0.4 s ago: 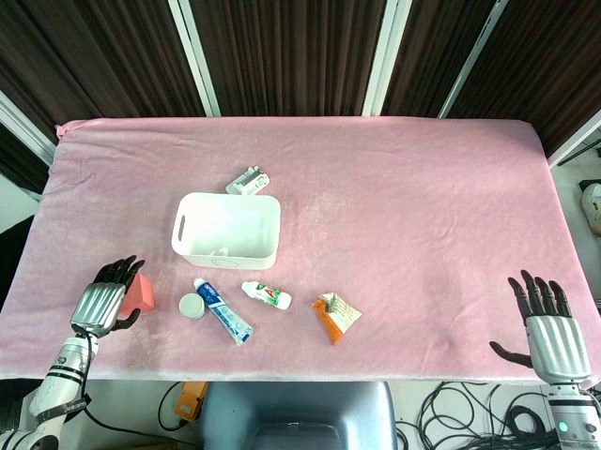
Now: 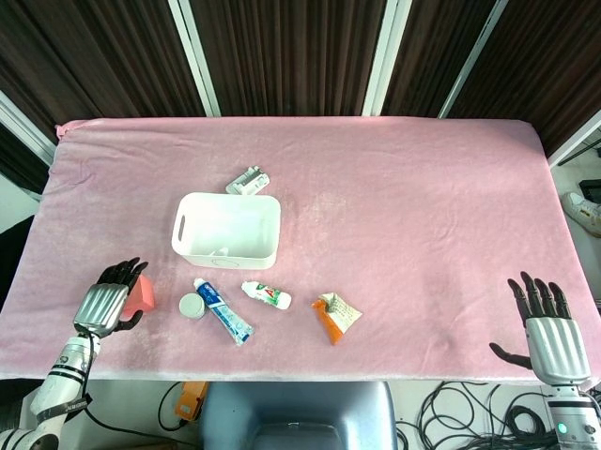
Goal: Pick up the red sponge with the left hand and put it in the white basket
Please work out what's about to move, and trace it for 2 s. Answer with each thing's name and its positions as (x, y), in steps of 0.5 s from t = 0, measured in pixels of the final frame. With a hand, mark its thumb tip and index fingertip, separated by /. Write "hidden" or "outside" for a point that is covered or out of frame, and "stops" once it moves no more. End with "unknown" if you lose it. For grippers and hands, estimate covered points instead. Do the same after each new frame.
red sponge: (137, 294) (139, 294) (134, 259) (190, 227) (223, 227)
left robot hand: (140, 312)/(146, 263) (144, 304)/(150, 263) (140, 270)/(144, 244) (196, 240)/(202, 216) (230, 241)/(236, 198)

